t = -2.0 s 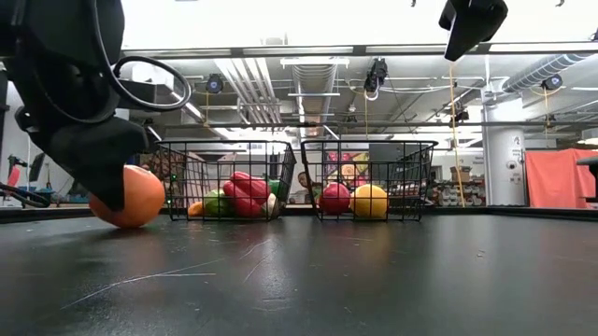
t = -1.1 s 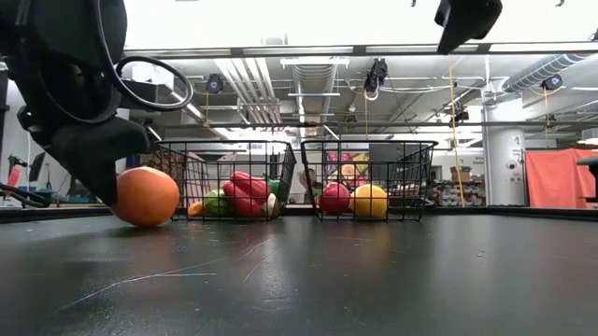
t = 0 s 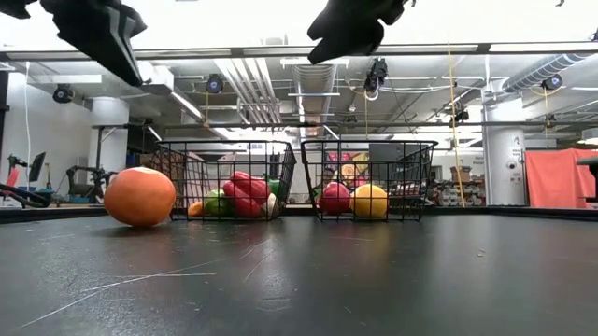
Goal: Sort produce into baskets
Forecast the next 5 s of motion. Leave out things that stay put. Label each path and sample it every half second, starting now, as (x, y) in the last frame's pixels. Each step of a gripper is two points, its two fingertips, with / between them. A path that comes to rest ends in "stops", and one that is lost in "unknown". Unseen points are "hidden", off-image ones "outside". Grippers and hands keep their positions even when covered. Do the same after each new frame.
large orange grapefruit: (140, 197) (140, 197) (140, 197) (140, 197) (140, 197) (140, 197) (140, 197) (139, 197) (196, 83) (239, 7) (267, 0)
left gripper: (136, 87)/(143, 84) (126, 127)/(149, 123) (132, 165)/(154, 154) (135, 161)/(156, 157) (133, 166)/(158, 160) (132, 171)/(160, 162) (125, 211)/(153, 195) (133, 216)/(150, 202) (198, 78)/(199, 80) (246, 2)/(238, 8) (271, 0)/(263, 10)
right gripper: (308, 35)/(309, 63) (315, 32)/(313, 64) (323, 39)/(318, 71) (325, 42)/(320, 74) (327, 43)/(322, 76) (329, 45)/(324, 77) (333, 51)/(328, 81) (334, 51)/(328, 81) (342, 57)/(333, 86) outside outside

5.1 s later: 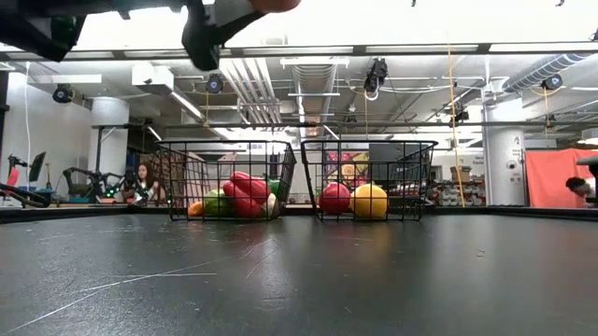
large orange grapefruit: (273, 0) hidden hidden hidden hidden (325, 4) (337, 55) (362, 117) (383, 157) (390, 162) (393, 175)
left gripper: (276, 0)/(268, 11) (276, 0)/(269, 0) outside outside (280, 0)/(270, 0) (278, 0)/(271, 0) (265, 0)/(261, 0) (262, 0)/(257, 0) (263, 0)/(259, 0) (263, 0)/(259, 3) (260, 0)/(256, 5)
right gripper: outside outside outside outside outside (325, 0)/(329, 0) (334, 41)/(342, 50) (358, 106)/(365, 112) (380, 148)/(385, 152) (388, 153)/(393, 157) (389, 158)/(393, 160)

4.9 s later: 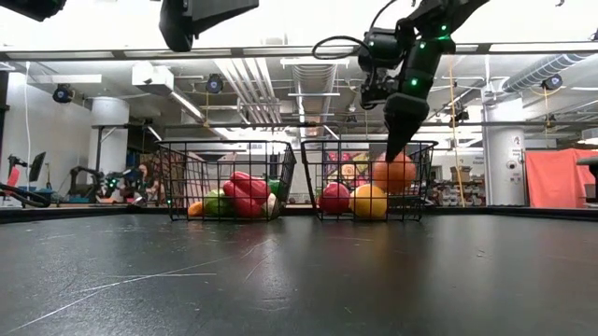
large orange grapefruit: (393, 173) (389, 186) (386, 196) stops
yellow lemon: (368, 202) (353, 201) (340, 201) stops
left gripper: (263, 0)/(259, 6) (249, 0)/(247, 3) (211, 0)/(211, 15) outside (179, 0)/(164, 7) (173, 0)/(161, 10) (159, 24)/(148, 34) (152, 45)/(142, 54) (154, 47)/(146, 55) (157, 45)/(146, 54) (161, 41)/(148, 51)
right gripper: (389, 162)/(394, 166) (388, 140)/(387, 138) (386, 115)/(379, 104) (498, 102)/(490, 91) (548, 53)/(541, 44) outside outside outside outside outside (561, 101)/(548, 96)

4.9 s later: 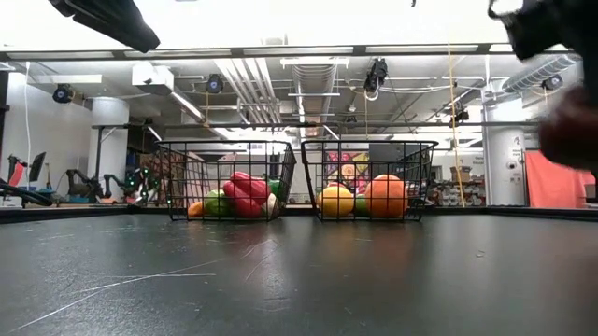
dark red pomegranate: (581, 131) (412, 25) (354, 89) (362, 137) (366, 167) (367, 175) (373, 191) stops
left gripper: (160, 43)/(147, 53) (168, 35)/(153, 44) (169, 34)/(153, 45) (169, 35)/(153, 46) (170, 34)/(153, 45) (171, 33)/(154, 43) (172, 30)/(155, 43) (178, 21)/(160, 41) outside outside outside
right gripper: (596, 126)/(579, 117) (411, 0)/(425, 13) (348, 82)/(371, 84) (360, 132)/(367, 132) (367, 164)/(364, 162) (365, 164)/(363, 161) (361, 143)/(359, 137) (347, 77)/(341, 65) (355, 49)/(349, 53) (362, 20)/(357, 42) (364, 3)/(360, 35)

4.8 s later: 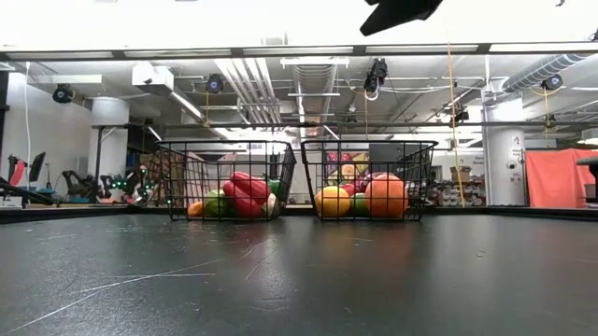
orange-red tomato: hidden hidden hidden hidden hidden hidden hidden hidden hidden (96, 2) (222, 49)
left gripper: outside outside outside outside outside outside outside outside outside (98, 0)/(107, 0) (232, 69)/(218, 58)
right gripper: (366, 3)/(362, 35) (362, 4)/(358, 36) (360, 3)/(357, 36) (358, 4)/(356, 38) (359, 13)/(357, 45) (361, 17)/(358, 49) (360, 17)/(358, 49) (359, 17)/(358, 49) (369, 25)/(365, 54) (384, 34)/(377, 59) (411, 28)/(406, 37)

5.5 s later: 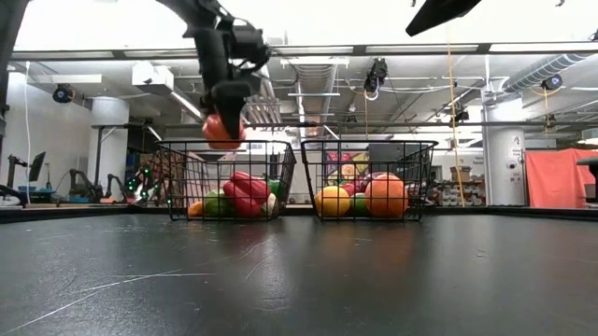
orange-red tomato: (224, 132) (225, 147) (226, 163) (227, 176) (230, 177) (233, 178) (229, 182) (229, 192) stops
red bell pepper: (247, 194) (247, 194) (247, 194) (247, 194) (248, 194) (248, 194) (228, 199) stops
left gripper: (235, 141)/(222, 136) (236, 156)/(223, 152) (237, 171)/(224, 167) (239, 183)/(226, 179) (242, 183)/(228, 180) (245, 184)/(231, 180) (237, 182)/(224, 178) (239, 161)/(225, 155) (255, 82)/(260, 70) outside outside
right gripper: (410, 27)/(408, 35) (409, 30)/(409, 38) (408, 34)/(409, 41) (406, 36)/(409, 43) (406, 36)/(409, 43) (406, 36)/(408, 43) (406, 36)/(408, 43) (406, 36)/(408, 42) (393, 17)/(384, 32) outside outside

